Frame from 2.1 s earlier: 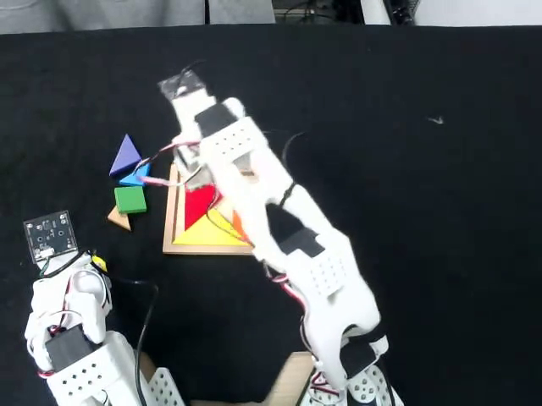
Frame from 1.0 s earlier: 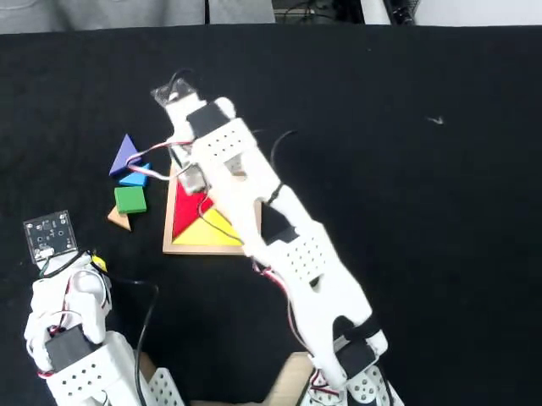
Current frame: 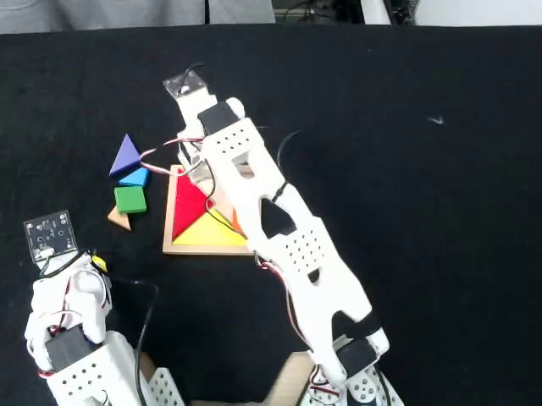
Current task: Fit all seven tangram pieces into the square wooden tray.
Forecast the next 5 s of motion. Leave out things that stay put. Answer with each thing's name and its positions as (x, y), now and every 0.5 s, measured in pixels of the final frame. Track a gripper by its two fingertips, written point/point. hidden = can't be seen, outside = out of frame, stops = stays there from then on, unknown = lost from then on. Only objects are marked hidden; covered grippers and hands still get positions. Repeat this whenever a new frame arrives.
left gripper: (91, 272)/(102, 269) (91, 272)/(102, 269) (91, 272)/(102, 269) (91, 272)/(102, 269) (96, 272)/(106, 269) (98, 262)/(111, 261) (100, 237)/(120, 237) (102, 205)/(131, 205) (104, 173)/(143, 173) (110, 157)/(153, 158) (118, 154)/(161, 158)
right gripper: (197, 182)/(207, 175) (182, 181)/(193, 174) (194, 150)/(205, 144) (260, 120)/(274, 115) (312, 153)/(326, 149) (330, 200)/(343, 197) (328, 221)/(341, 218) (328, 225)/(341, 223) (328, 230)/(341, 227) stops

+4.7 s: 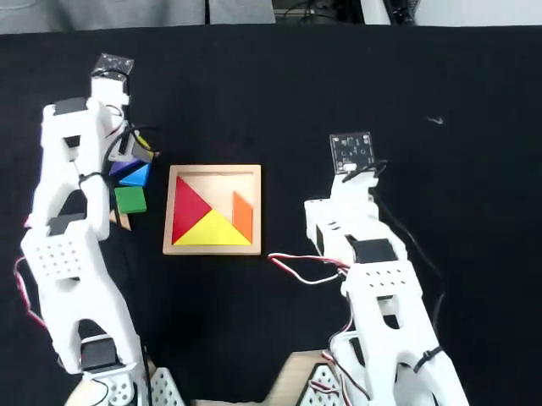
purple triangle: (125, 156) (128, 158) (131, 158) (130, 158) (126, 157) (123, 155) (119, 153) (124, 143) (130, 134) hidden (215, 169)
left gripper: (113, 154)/(157, 156) (120, 154)/(164, 160) (122, 150)/(167, 151) (121, 151)/(166, 151) (117, 156)/(161, 159) (114, 153)/(155, 154) (113, 151)/(136, 151) (120, 140)/(134, 140) (151, 151)/(160, 157) (195, 176)/(197, 189) (215, 165)/(218, 177)
right gripper: (328, 232)/(340, 229) (328, 232)/(340, 229) (328, 232)/(340, 229) (328, 232)/(340, 229) (328, 232)/(340, 229) (328, 232)/(340, 229) (328, 232)/(340, 229) (328, 232)/(340, 229) (338, 229)/(350, 227) (357, 222)/(369, 223) (368, 218)/(381, 220)

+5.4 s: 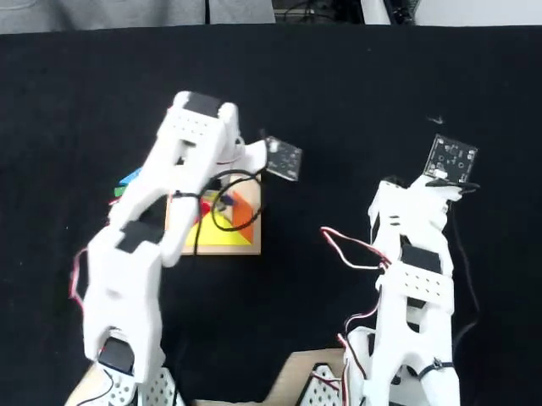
purple triangle: (214, 197) (230, 177) (235, 179) (236, 179) (233, 176) (234, 178) (235, 179) (234, 178) (234, 179) (230, 181) (228, 181)
left gripper: (219, 192)/(218, 206) (236, 173)/(235, 186) (241, 176)/(239, 189) (243, 177)/(240, 190) (238, 172)/(236, 186) (239, 173)/(237, 187) (238, 175)/(234, 203) (228, 161)/(229, 177) (248, 166)/(249, 180) (251, 174)/(252, 188) (228, 148)/(230, 160)

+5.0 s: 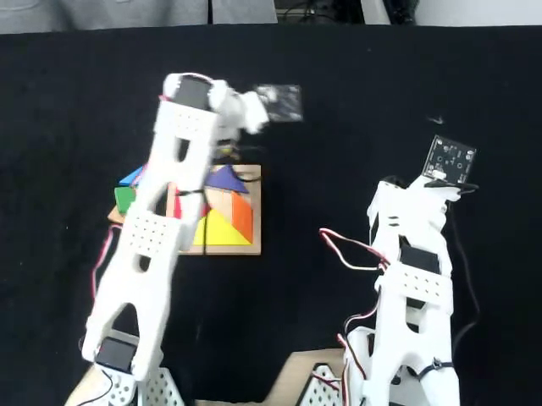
purple triangle: (227, 181) (235, 182) (240, 183) stops
left gripper: (229, 147)/(230, 159) (225, 156)/(227, 167) (235, 162)/(237, 172) (193, 111)/(203, 118) (118, 81)/(132, 81) (71, 102)/(93, 97) (81, 132)/(110, 129) (92, 139)/(123, 130) (94, 141)/(129, 114) (96, 144)/(135, 97) (97, 145)/(134, 94)

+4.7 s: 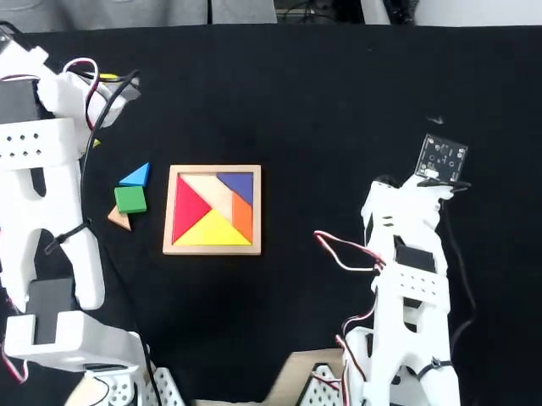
left gripper: (97, 145)/(138, 90) (97, 145)/(121, 114) (97, 145)/(116, 122) (100, 150)/(126, 127) (105, 159)/(136, 147) (110, 167)/(147, 166) (120, 172)/(159, 181) (128, 173)/(163, 188) (129, 172)/(155, 184) (130, 171)/(148, 179) (141, 167)/(153, 174)

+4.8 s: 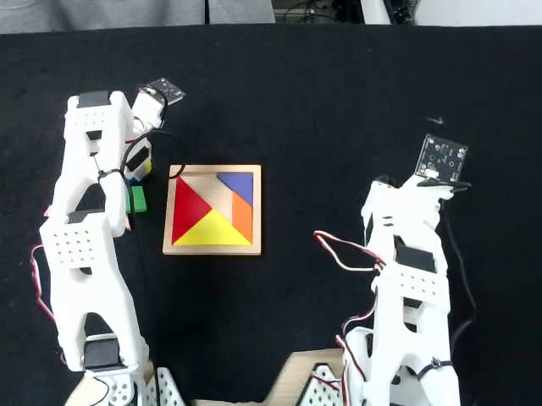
left gripper: (131, 170)/(143, 177) (156, 163)/(168, 171) (181, 158)/(191, 166) (200, 166)/(205, 177) (205, 169)/(208, 182) (203, 175)/(204, 189) (203, 173)/(205, 187) (203, 172)/(205, 185) (205, 167)/(207, 179) (205, 172)/(206, 185) (205, 174)/(209, 192)

